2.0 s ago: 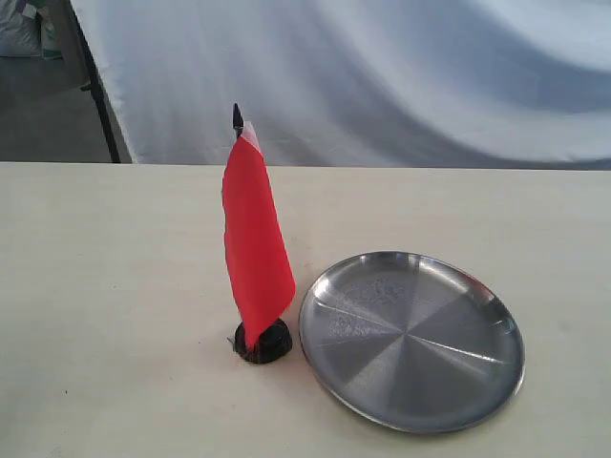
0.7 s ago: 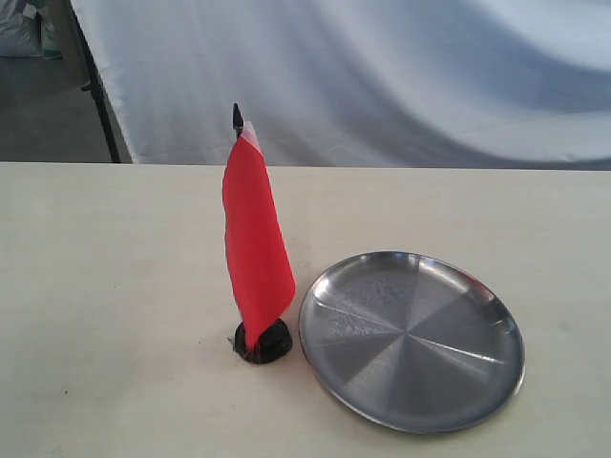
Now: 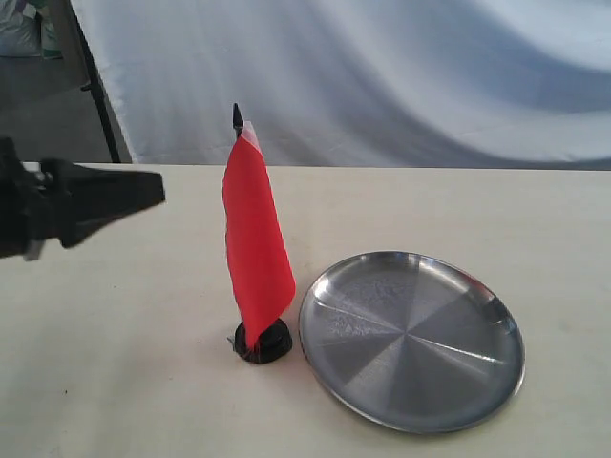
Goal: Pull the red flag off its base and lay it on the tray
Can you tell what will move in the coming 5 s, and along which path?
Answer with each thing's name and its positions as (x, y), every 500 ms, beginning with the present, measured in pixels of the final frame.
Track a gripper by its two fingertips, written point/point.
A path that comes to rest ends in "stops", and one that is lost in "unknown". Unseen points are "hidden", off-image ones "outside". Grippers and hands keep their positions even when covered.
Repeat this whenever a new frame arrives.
red flag on black stick: (256, 235) (256, 235) (256, 233) (269, 231) (269, 224) (256, 200) (245, 154) (298, 156) (404, 266) (429, 339) (427, 352)
robot's left gripper: (173, 195)/(173, 195) (209, 275)/(212, 277) (227, 281)/(254, 291) (255, 275)/(277, 283) (257, 285)/(280, 294) (261, 292)/(265, 293) (271, 258)/(273, 259) (378, 246)/(381, 246) (477, 346)/(479, 344) (442, 368)/(480, 352) (425, 345)/(426, 345)

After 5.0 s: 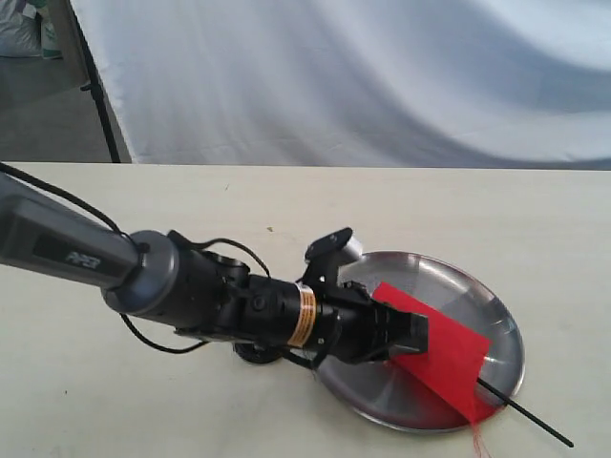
robot's left gripper: (425, 345)/(426, 345) (338, 210)/(338, 210) (190, 247)/(190, 247) outside outside (8, 346)/(8, 346) (25, 377)/(25, 377) outside outside outside outside

